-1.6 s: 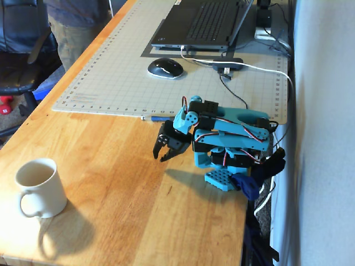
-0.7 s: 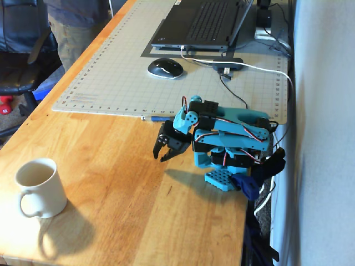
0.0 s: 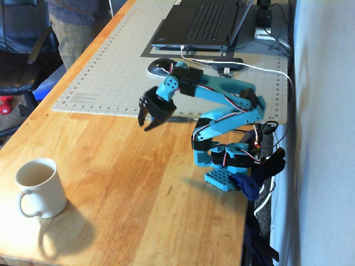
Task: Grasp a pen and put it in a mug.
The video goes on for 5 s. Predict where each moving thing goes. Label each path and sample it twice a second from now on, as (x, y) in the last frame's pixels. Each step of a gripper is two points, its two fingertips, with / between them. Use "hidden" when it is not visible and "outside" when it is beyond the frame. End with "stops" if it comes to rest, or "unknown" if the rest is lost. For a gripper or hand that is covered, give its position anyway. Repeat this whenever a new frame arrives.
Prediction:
blue pen: (168, 119) (168, 119) (168, 119) (168, 119) (168, 119) (168, 119) (167, 119) (166, 121) (165, 123) (146, 122) (98, 106)
black robot gripper: (140, 126)/(145, 131) (150, 112)/(151, 116) (158, 105)/(156, 110) (163, 109)/(159, 118) (167, 113)/(162, 124) (169, 115)/(164, 125) (167, 118)/(164, 124) (166, 120)/(164, 125) (163, 122)/(162, 126) (145, 120)/(143, 125) (97, 105)/(95, 109)

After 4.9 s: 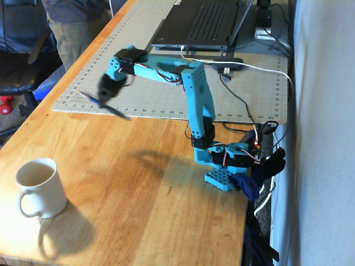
blue pen: (103, 105) (79, 111) (55, 117) (32, 123) (36, 149) (41, 169) (33, 183) (31, 185) stops
black robot gripper: (101, 104)/(100, 108) (78, 109)/(76, 113) (54, 114)/(52, 119) (30, 120)/(28, 125) (33, 145)/(31, 150) (35, 157)/(34, 164) (37, 128)/(35, 143) (63, 104)/(61, 116) (101, 107)/(104, 121) (139, 131)/(147, 140) (148, 146)/(154, 151)

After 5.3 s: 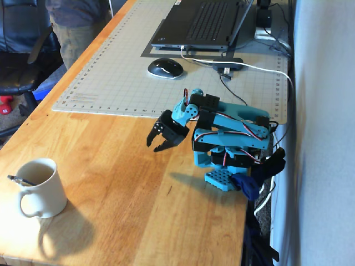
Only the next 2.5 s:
black robot gripper: (148, 146)/(154, 151) (153, 155)/(160, 159) (155, 157)/(162, 160) (158, 159)/(163, 162) stops

